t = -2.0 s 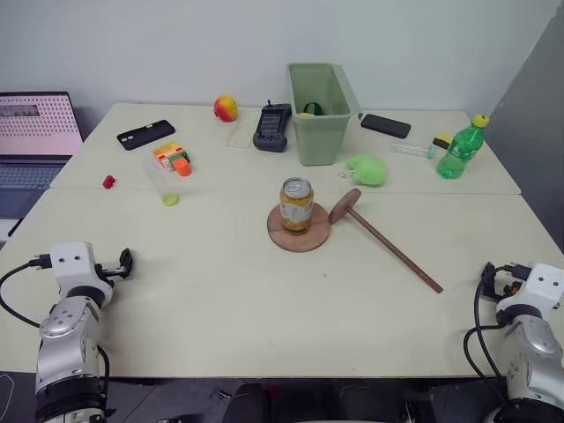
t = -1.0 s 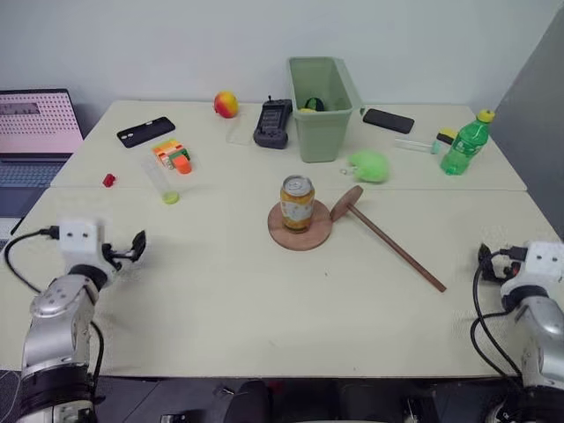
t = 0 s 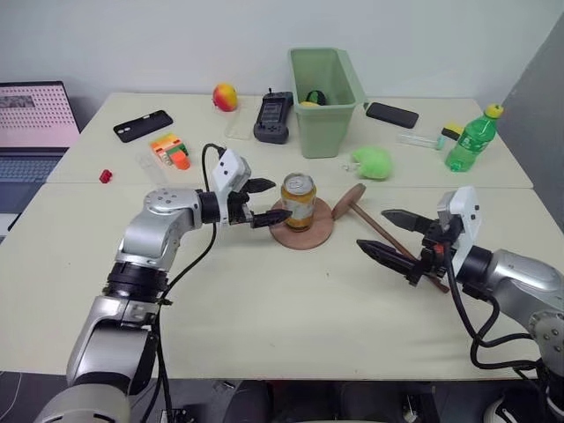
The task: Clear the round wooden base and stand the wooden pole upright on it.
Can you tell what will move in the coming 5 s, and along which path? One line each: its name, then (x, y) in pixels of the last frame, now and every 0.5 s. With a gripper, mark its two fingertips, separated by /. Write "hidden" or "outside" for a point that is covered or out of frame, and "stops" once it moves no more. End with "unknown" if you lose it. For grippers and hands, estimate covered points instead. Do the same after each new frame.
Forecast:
orange drink can: (298, 202) (299, 201) (300, 201) (243, 202) (123, 206) (89, 196) (109, 187) (100, 193) (111, 190) (100, 194) (100, 194)
left gripper: (277, 184)/(293, 213) (288, 179)/(305, 206) (299, 179)/(317, 204) (237, 180)/(264, 196) (99, 185)/(140, 186) (61, 176)/(100, 175) (85, 173)/(124, 171) (51, 196)/(102, 192) (115, 226)/(148, 247) (256, 202)/(267, 246) (274, 209)/(283, 254)
right gripper: (356, 241)/(381, 212) (356, 237)/(383, 209) (358, 236)/(386, 208) (342, 232)/(366, 200) (311, 230)/(327, 191) (302, 232)/(317, 193) (308, 231)/(324, 195) (310, 235)/(326, 199) (327, 232)/(344, 198) (362, 232)/(380, 207) (352, 240)/(371, 220)

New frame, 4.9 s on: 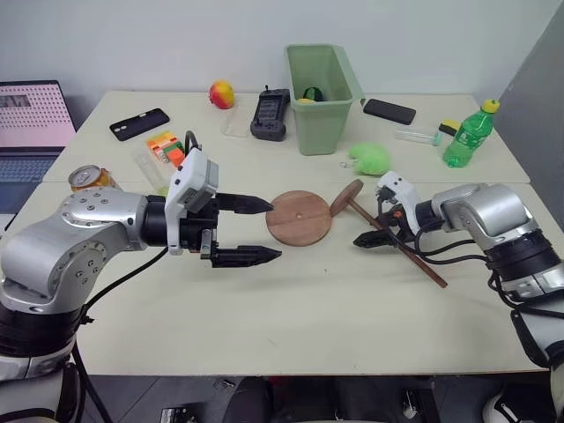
orange drink can: (100, 194) (100, 194) (100, 194) (108, 193) (110, 193) (109, 193) (113, 197) (110, 202) (110, 211) (113, 214) (105, 212)
wooden pole with disc top: (379, 227) (374, 223) (369, 219) (303, 130) (300, 130) (301, 135) (300, 150) (293, 155) (286, 164) stops
left gripper: (274, 208)/(283, 253) (274, 214)/(283, 260) (275, 219)/(284, 266) (244, 235)/(274, 262) (235, 230)/(272, 254) (232, 227)/(269, 251) (227, 226)/(264, 249) (216, 218)/(253, 241) (213, 213)/(251, 236) stops
right gripper: (352, 242)/(372, 221) (352, 231)/(367, 215) (351, 220)/(361, 210) (288, 136)/(296, 130) (286, 133)/(296, 128) (288, 137)/(298, 133) (287, 153)/(296, 149) (280, 159)/(289, 155) (274, 170)/(283, 164) (275, 175)/(284, 169) (275, 170)/(283, 165)

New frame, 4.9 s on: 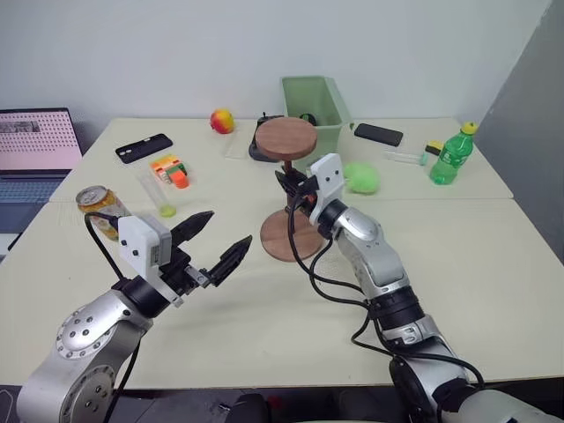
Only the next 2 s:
orange drink can: (106, 212) (101, 211) (96, 207) (91, 203) (88, 201)
right gripper: (275, 171)/(284, 166) (273, 167)/(282, 161) (273, 188)/(283, 182) (273, 210)/(283, 203) (268, 222)/(288, 208)

